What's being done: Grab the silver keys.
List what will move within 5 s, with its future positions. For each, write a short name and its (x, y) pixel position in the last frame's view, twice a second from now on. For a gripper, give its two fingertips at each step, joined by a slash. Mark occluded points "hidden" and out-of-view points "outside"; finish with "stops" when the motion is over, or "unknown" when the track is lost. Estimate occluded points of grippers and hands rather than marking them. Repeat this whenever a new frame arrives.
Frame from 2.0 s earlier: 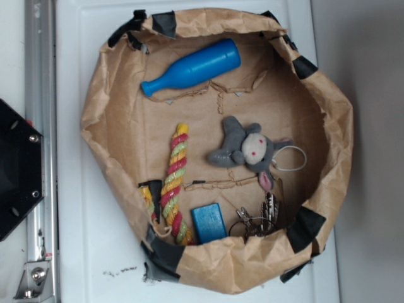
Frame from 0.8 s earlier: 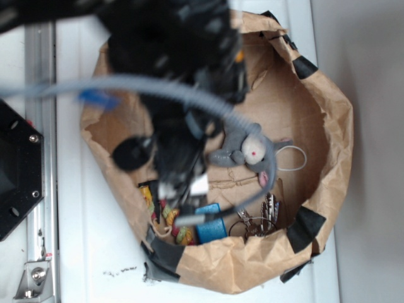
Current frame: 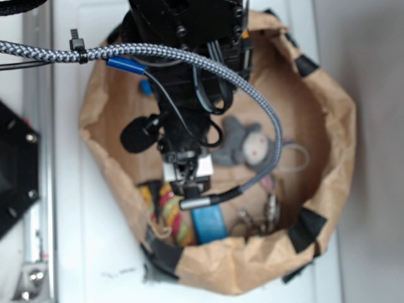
gray plush donkey: (248, 149) (248, 149) (248, 149) (248, 149) (254, 152) (261, 157) (265, 159) (265, 161) stops
black robot gripper: (172, 148)/(206, 147) (203, 153)/(237, 151) (204, 160)/(235, 158) (206, 190)/(235, 189) (217, 207)/(246, 205) (229, 214)/(256, 212) (232, 211)/(259, 209) (230, 206)/(258, 204) (229, 200)/(256, 198) (228, 204)/(255, 202) (224, 201)/(252, 199)

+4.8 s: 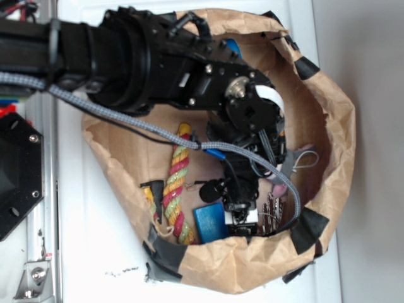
gray plush donkey: (266, 163) (267, 163) (269, 164) (271, 166) (291, 161) (296, 155) (288, 149) (290, 147) (296, 149) (303, 153) (299, 151)
blue rectangular block: (211, 223) (210, 224) (210, 224) (210, 224) (211, 224) (212, 227) (212, 234) (212, 235) (211, 228) (210, 225) (207, 227)
black robot gripper: (228, 205)/(255, 203) (220, 199)/(248, 198) (216, 206)/(243, 209) (212, 213)/(238, 220) (232, 211)/(258, 219) (229, 212)/(256, 220) (212, 214)/(238, 222) (214, 213)/(241, 221) (228, 213)/(254, 221) (241, 213)/(267, 220) (240, 217)/(260, 223)

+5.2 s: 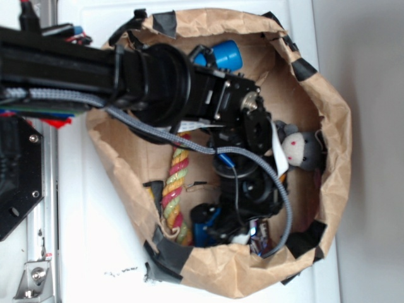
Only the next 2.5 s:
silver keys on a ring: (257, 227) (246, 222) (271, 185) (220, 136) hidden hidden
black robot gripper: (239, 220)/(256, 225) (233, 217)/(241, 219) (261, 179)/(269, 182) (204, 138)/(213, 140) (184, 160)/(193, 162) (196, 158)/(205, 160)

